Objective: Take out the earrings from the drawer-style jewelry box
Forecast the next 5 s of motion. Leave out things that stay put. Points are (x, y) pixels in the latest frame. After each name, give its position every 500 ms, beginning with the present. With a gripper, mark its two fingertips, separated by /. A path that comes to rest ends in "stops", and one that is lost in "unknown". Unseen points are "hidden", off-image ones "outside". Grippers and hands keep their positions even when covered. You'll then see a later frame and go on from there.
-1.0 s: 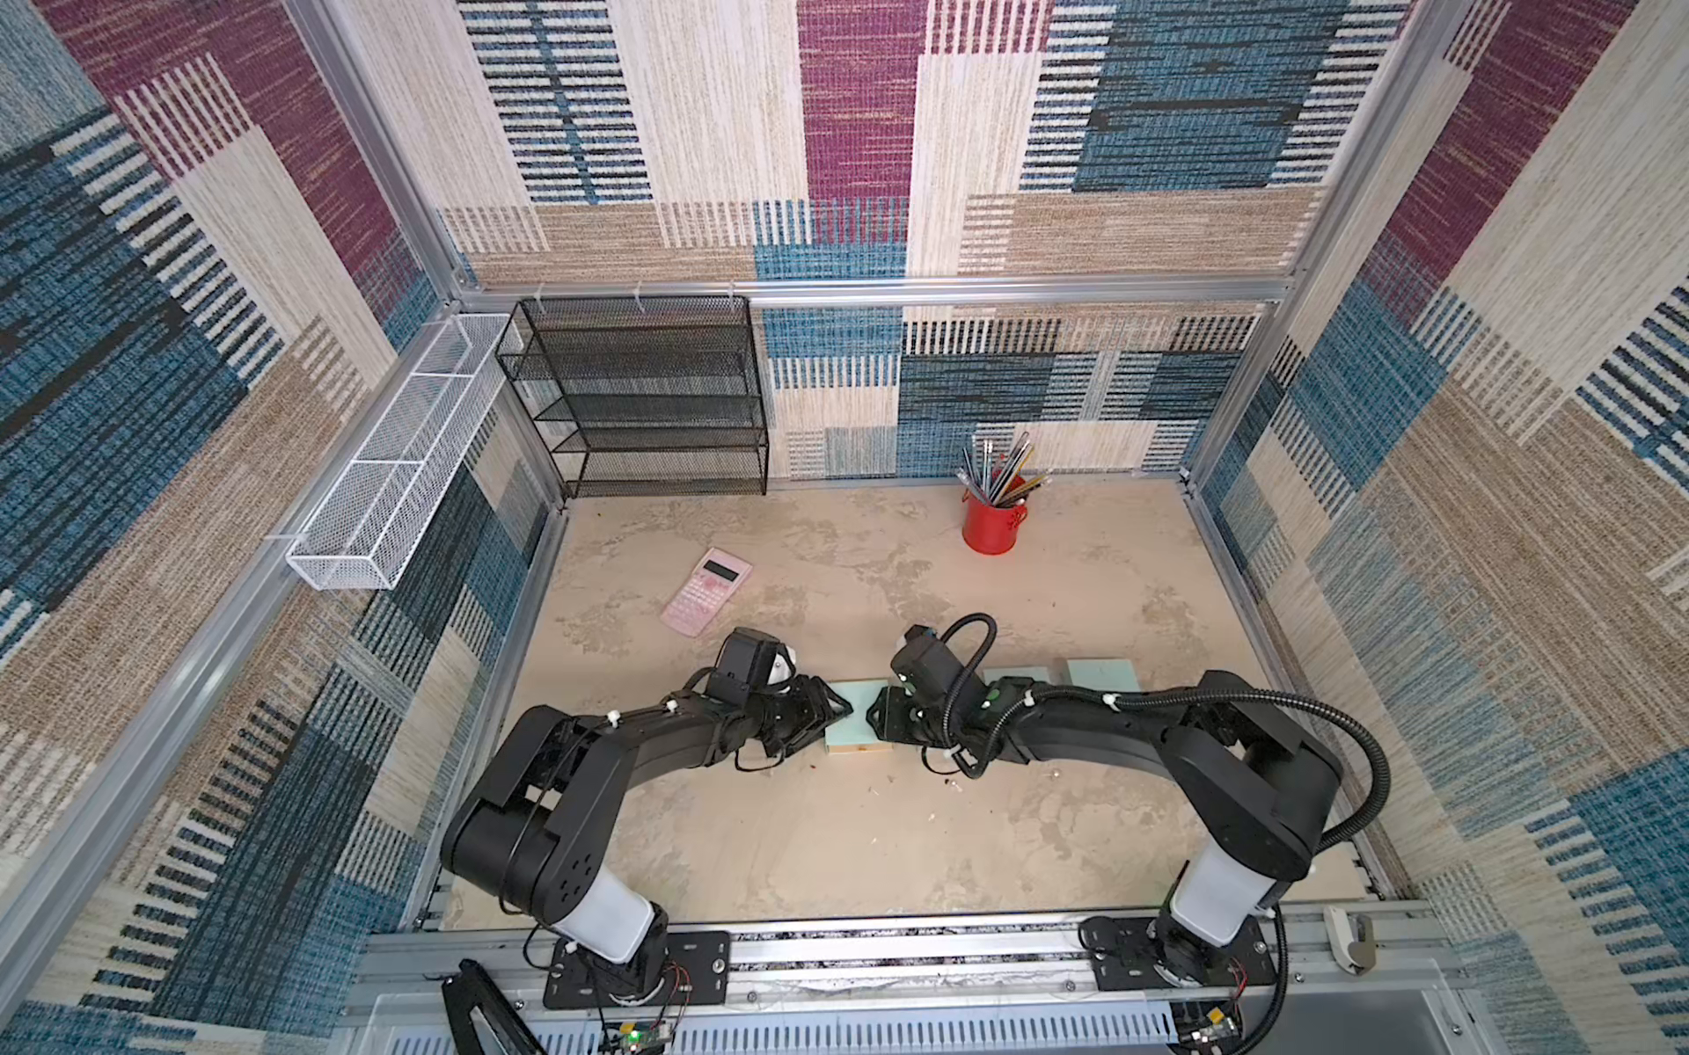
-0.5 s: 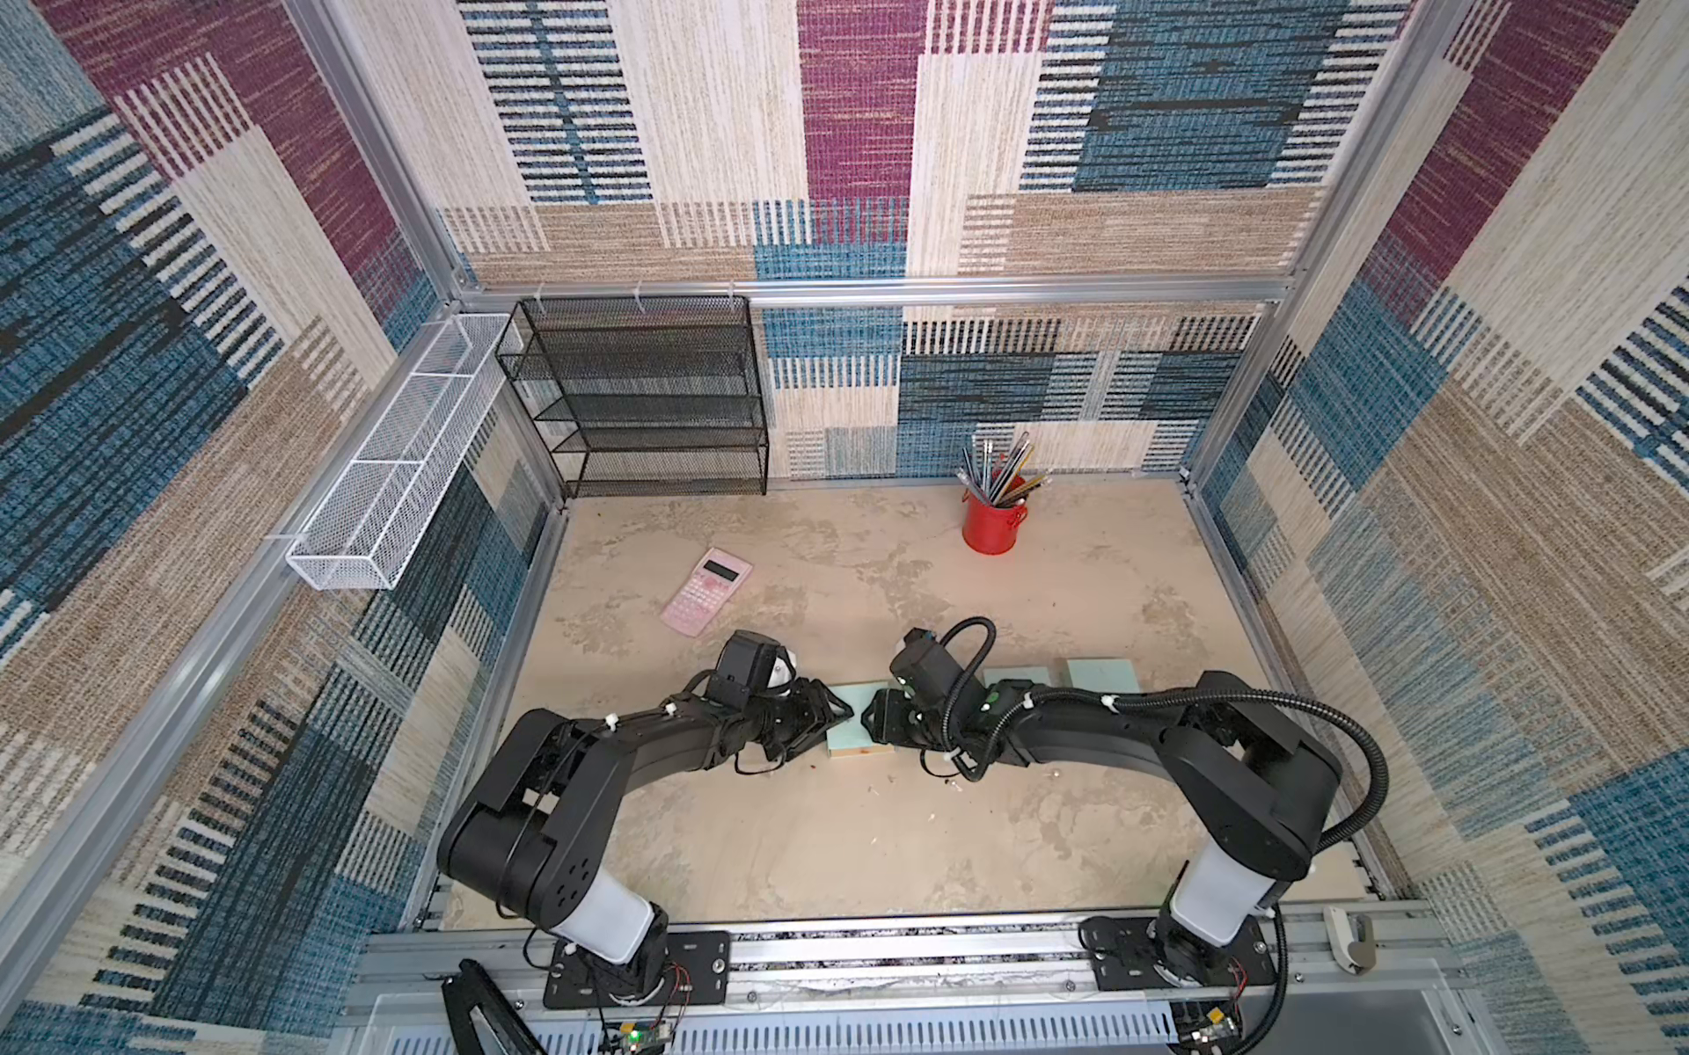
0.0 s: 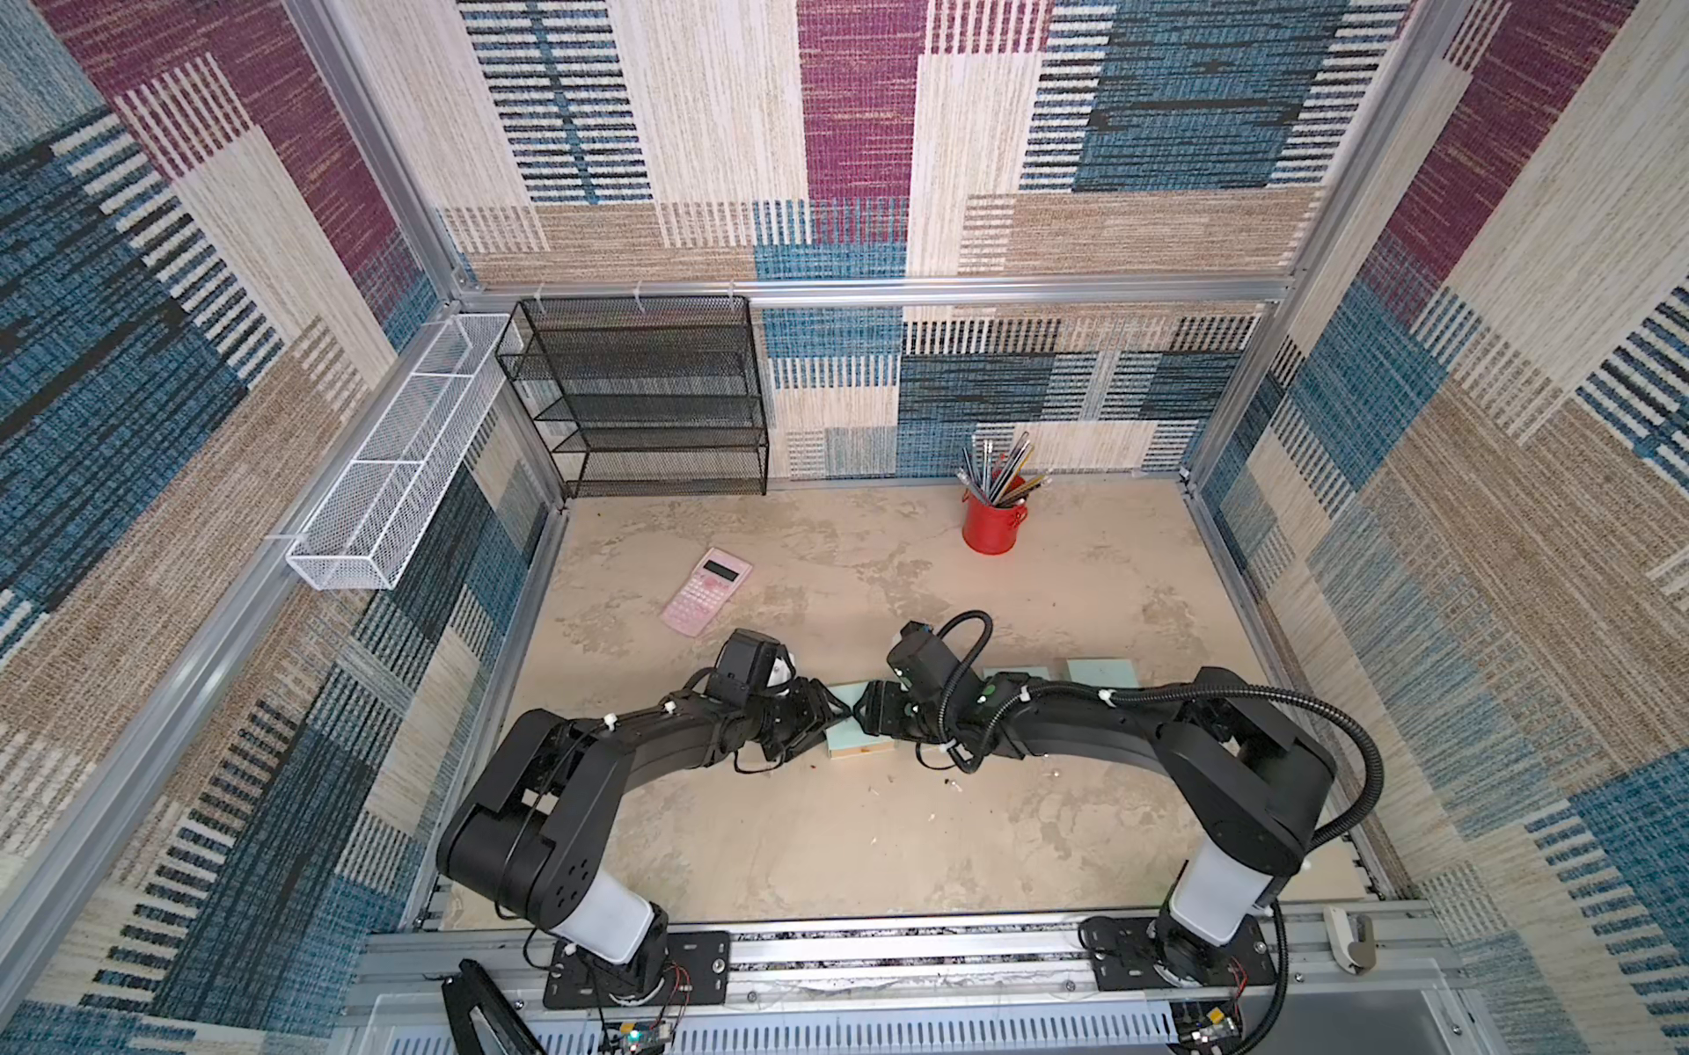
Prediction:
robot's left gripper: (826, 735)/(851, 713) (826, 728)/(851, 705) (827, 726)/(852, 702) (824, 718)/(848, 694) (823, 712)/(847, 689) (823, 713)/(847, 689) (802, 692)/(831, 671) (686, 662)/(753, 639) (632, 672)/(701, 647) (642, 623)/(712, 616) (630, 629)/(702, 623)
robot's right gripper: (854, 711)/(891, 717) (851, 703)/(892, 710) (851, 702)/(891, 709) (849, 700)/(891, 707) (851, 684)/(897, 693) (845, 672)/(892, 683) (836, 618)/(893, 624) (1000, 571)/(1063, 577) (1133, 590)/(1204, 613) (1140, 616)/(1203, 641) (1135, 616)/(1197, 637)

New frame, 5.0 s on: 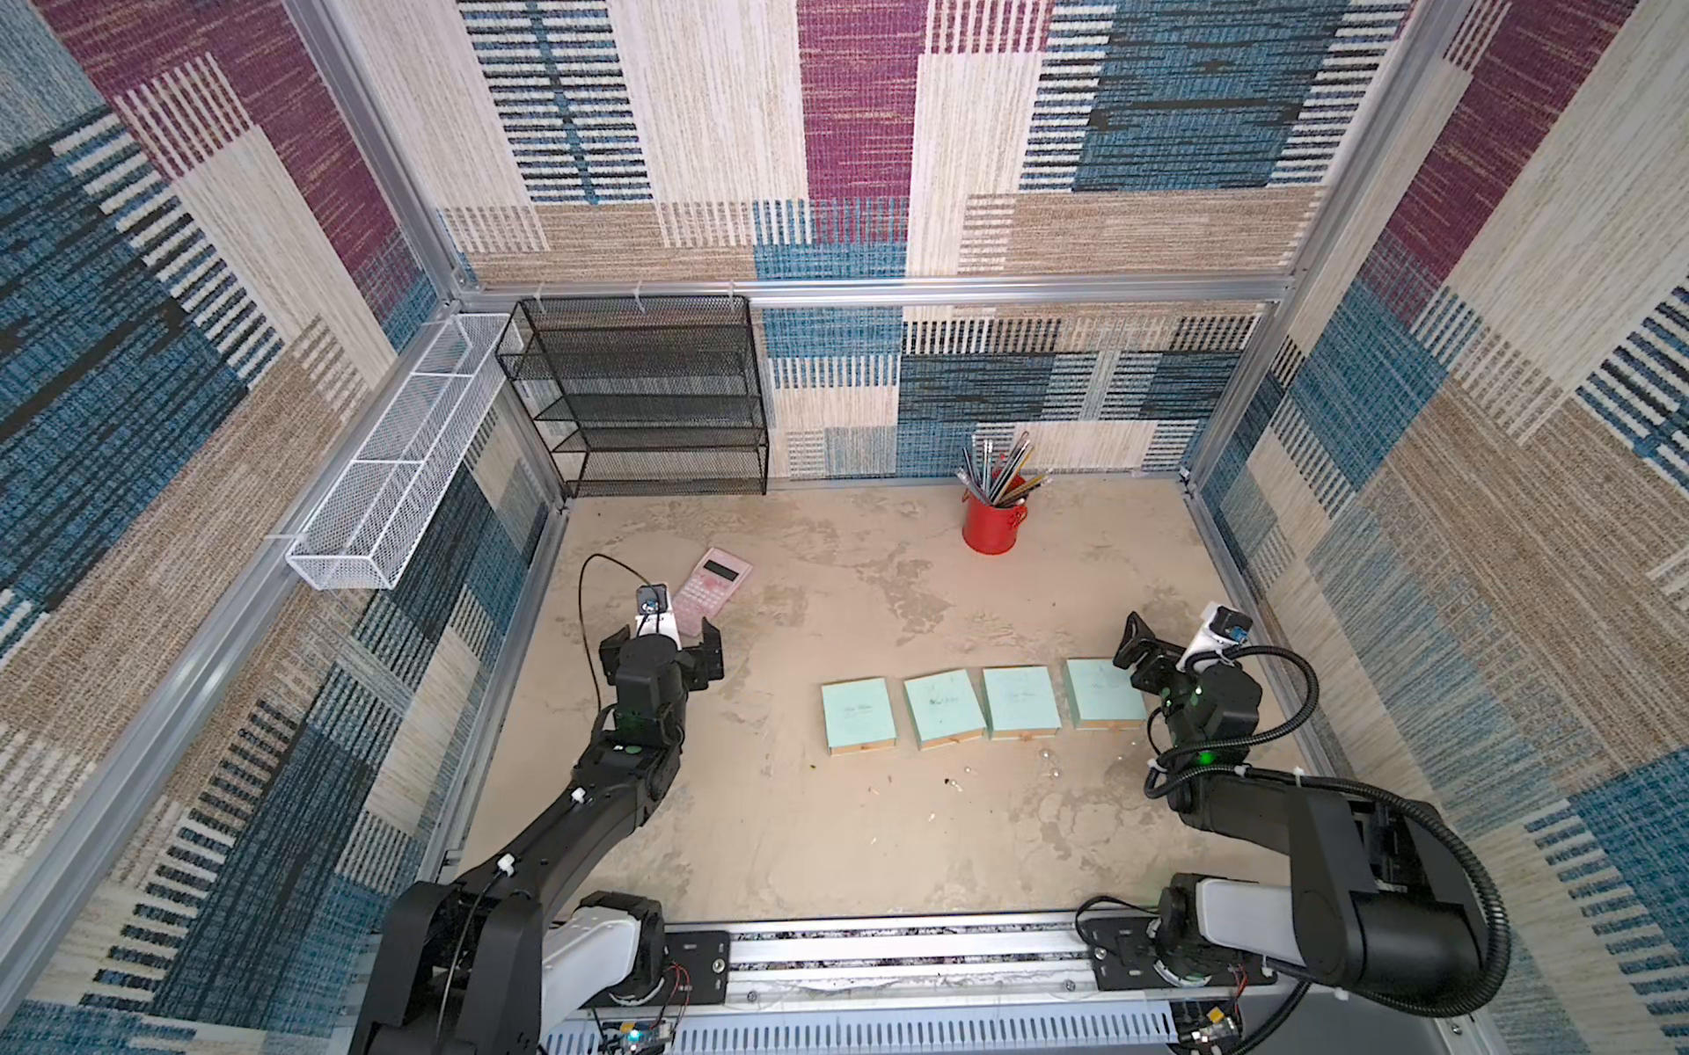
robot's right gripper: (1135, 616)/(1197, 637) (1131, 609)/(1194, 626) (1117, 613)/(1182, 621) (1086, 616)/(1149, 611) stops

